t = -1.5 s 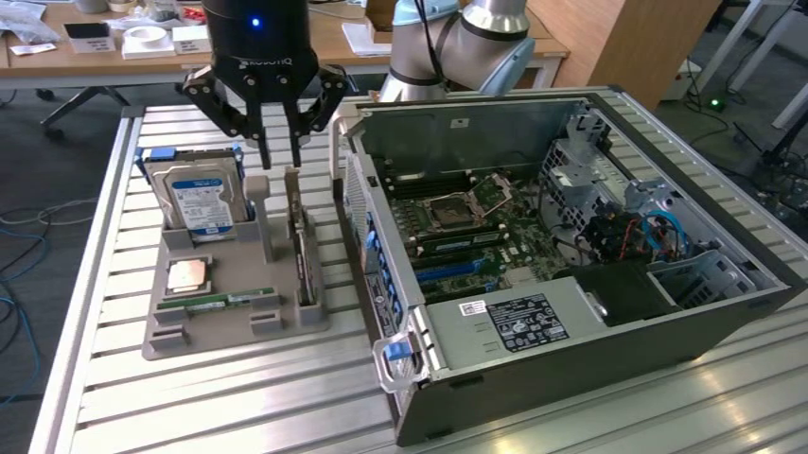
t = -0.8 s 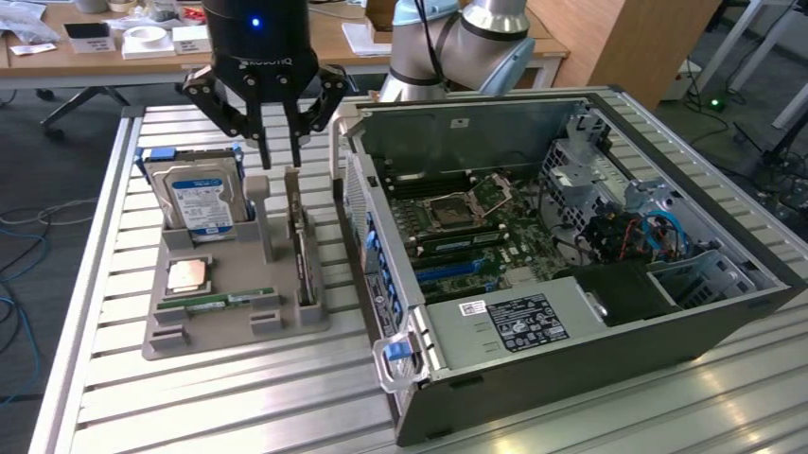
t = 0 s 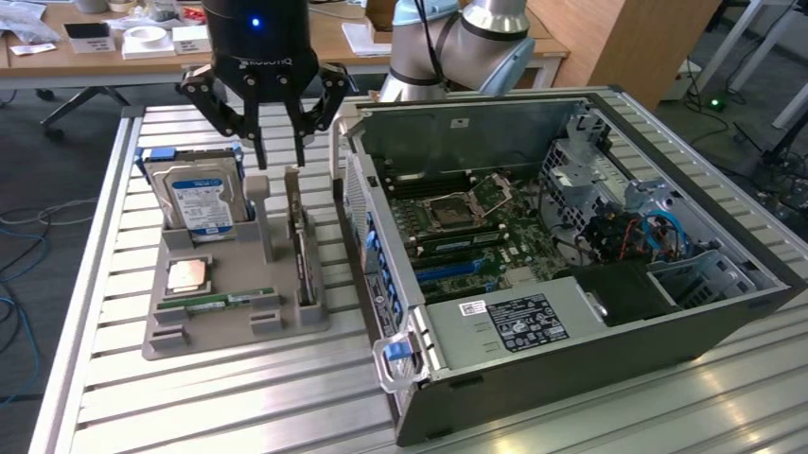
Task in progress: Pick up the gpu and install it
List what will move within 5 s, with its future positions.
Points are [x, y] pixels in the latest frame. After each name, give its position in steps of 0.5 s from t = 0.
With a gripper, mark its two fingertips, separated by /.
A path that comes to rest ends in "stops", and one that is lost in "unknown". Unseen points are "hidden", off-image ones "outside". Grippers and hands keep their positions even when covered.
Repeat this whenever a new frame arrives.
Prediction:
gripper: [299, 160]/[265, 163] [300, 165]/[266, 167] [300, 171]/[267, 174] [301, 174]/[268, 177] [301, 175]/[268, 178] [301, 180]/[269, 183] [302, 186]/[270, 189] [302, 192]/[271, 194] [303, 197]/[272, 200] [303, 202]/[273, 204] [304, 207]/[274, 209]

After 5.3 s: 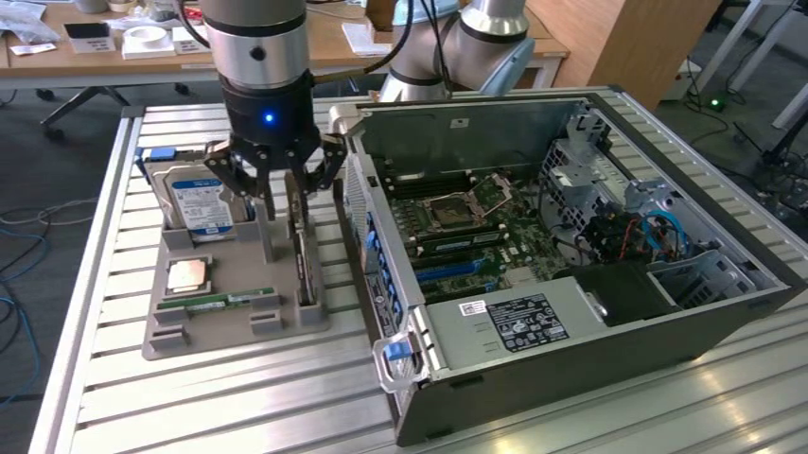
gripper: [304, 210]/[274, 213] [304, 213]/[275, 215] [305, 215]/[276, 218] [306, 215]/[277, 218] [307, 215]/[277, 218] [307, 216]/[278, 219] [307, 221]/[278, 224] [307, 223]/[279, 226] stops

